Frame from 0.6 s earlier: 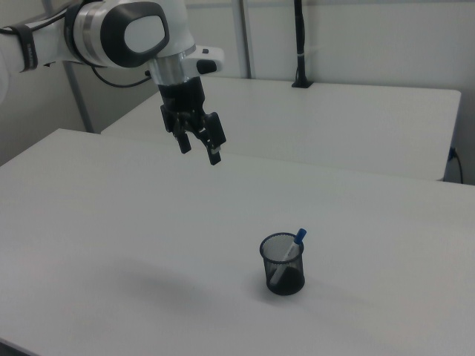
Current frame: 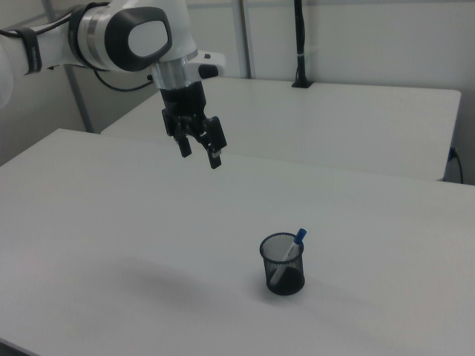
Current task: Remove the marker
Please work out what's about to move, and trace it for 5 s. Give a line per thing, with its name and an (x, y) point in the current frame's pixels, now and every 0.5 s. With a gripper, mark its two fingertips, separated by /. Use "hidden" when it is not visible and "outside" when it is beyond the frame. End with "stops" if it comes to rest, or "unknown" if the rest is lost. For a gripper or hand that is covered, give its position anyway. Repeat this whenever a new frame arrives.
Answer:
gripper: (216, 166)/(189, 156) (216, 166)/(189, 156) (218, 170)/(191, 160) (216, 177)/(189, 168) (217, 199)/(190, 190) (220, 205)/(193, 197) (253, 207)/(224, 197) (289, 208)/(261, 195) (315, 228)/(290, 215) (313, 241)/(295, 230) (308, 239)/(296, 232)

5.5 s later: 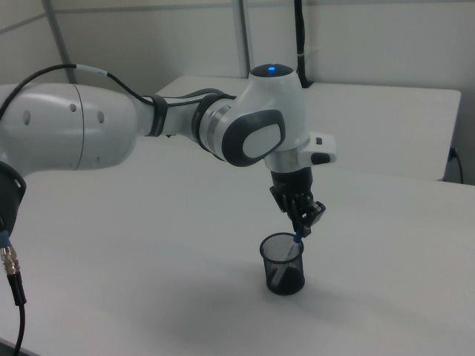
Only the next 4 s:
blue and white marker: (288, 257) (281, 240) (255, 219) (217, 195) (180, 233) (177, 247) (181, 251) stops
gripper: (308, 235)/(300, 230) (305, 227)/(300, 224) (285, 167)/(280, 164) (238, 163)/(233, 160) (190, 210)/(185, 207) (204, 226)/(195, 222) (207, 216)/(191, 209) (200, 172)/(175, 162) (199, 164)/(173, 153)

